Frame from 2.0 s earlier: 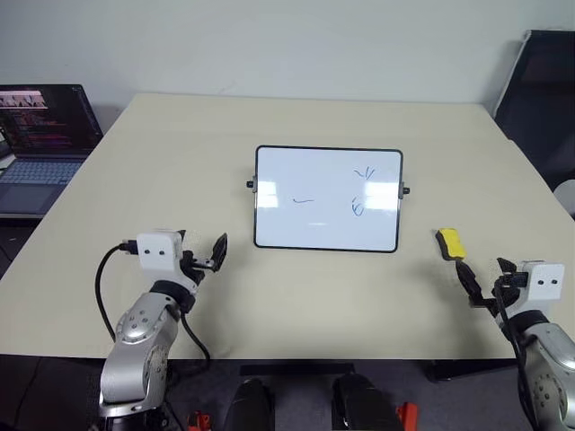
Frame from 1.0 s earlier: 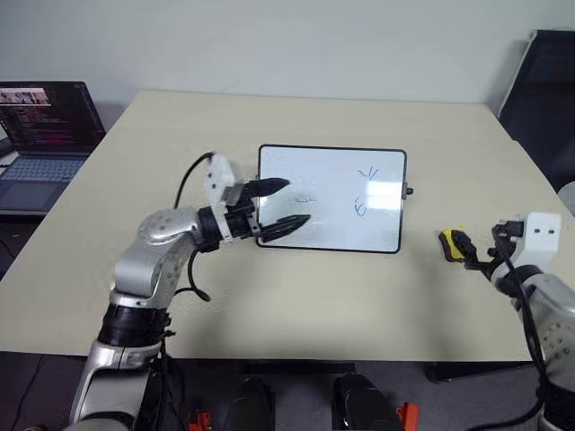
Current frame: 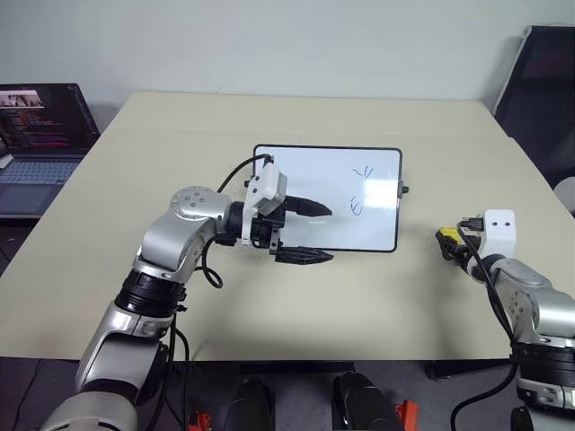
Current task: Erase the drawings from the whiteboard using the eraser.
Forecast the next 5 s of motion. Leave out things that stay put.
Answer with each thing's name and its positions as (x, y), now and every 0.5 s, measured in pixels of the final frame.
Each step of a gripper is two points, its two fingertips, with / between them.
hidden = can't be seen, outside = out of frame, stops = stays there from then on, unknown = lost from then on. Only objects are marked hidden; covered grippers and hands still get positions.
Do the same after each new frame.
yellow and black eraser: (450, 244) (447, 238) (430, 217) (378, 175) (359, 175) (374, 172) (381, 170) (382, 168) (380, 195) (378, 227) (369, 213)
left gripper: (332, 213)/(334, 257) (321, 213)/(326, 255) (304, 204)/(316, 242) (295, 188)/(312, 223) (294, 186)/(312, 220) (295, 187)/(313, 220) (296, 187)/(314, 220) (296, 189)/(314, 222) (271, 210)/(289, 241) (258, 226)/(276, 258) (265, 225)/(283, 258)
right gripper: (436, 233)/(465, 233) (431, 227)/(458, 227) (411, 207)/(440, 207) (361, 168)/(387, 165) (344, 174)/(366, 166) (359, 172)/(381, 163) (364, 170)/(388, 162) (366, 168)/(389, 159) (360, 191)/(385, 185) (355, 221)/(380, 215) (348, 208)/(373, 201)

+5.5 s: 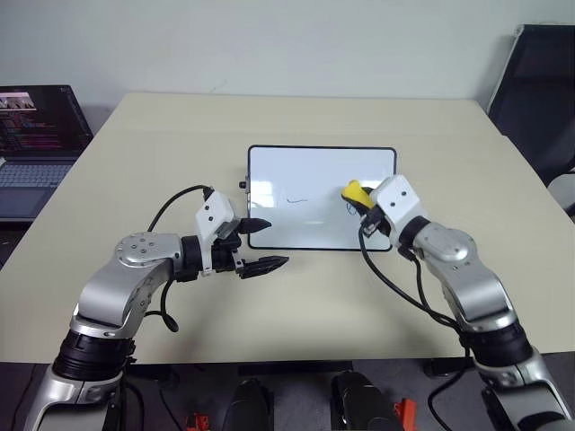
yellow and black eraser: (361, 199) (358, 208) (368, 205) (365, 219) (362, 225) (357, 228) (352, 231) (322, 199) (297, 210) (305, 189) (296, 211)
left gripper: (272, 224)/(289, 258) (274, 227)/(291, 260) (274, 228)/(290, 261) (271, 229)/(287, 262) (262, 228)/(281, 260) (244, 225)/(265, 252) (226, 221)/(250, 244) (225, 214)/(249, 238) (232, 215)/(257, 238) (235, 215)/(260, 239) (238, 216)/(262, 240)
right gripper: (341, 195)/(366, 187) (343, 208)/(363, 196) (354, 206)/(372, 194) (352, 222)/(369, 208) (347, 226)/(366, 213) (340, 225)/(361, 216) (333, 224)/(356, 219) (305, 199)/(324, 189) (286, 215)/(299, 198) (293, 195)/(306, 177) (285, 218)/(297, 200)

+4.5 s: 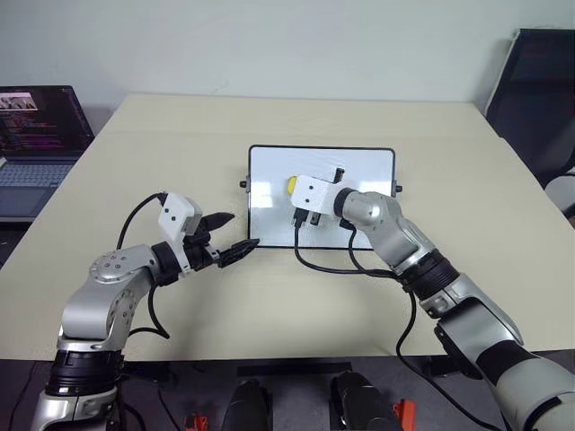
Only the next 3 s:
yellow and black eraser: (305, 189) (296, 211) (325, 209) (414, 205) (433, 249) (439, 239) (439, 239)
left gripper: (235, 215)/(260, 239) (238, 216)/(262, 240) (250, 216)/(272, 243) (299, 210)/(313, 247) (369, 224)/(370, 268) (376, 227)/(375, 270) (337, 221)/(345, 260)
right gripper: (293, 195)/(306, 177) (285, 218)/(297, 200) (312, 212)/(327, 198) (398, 195)/(423, 195) (420, 236)/(446, 236) (428, 227)/(452, 228) (423, 229)/(459, 228)

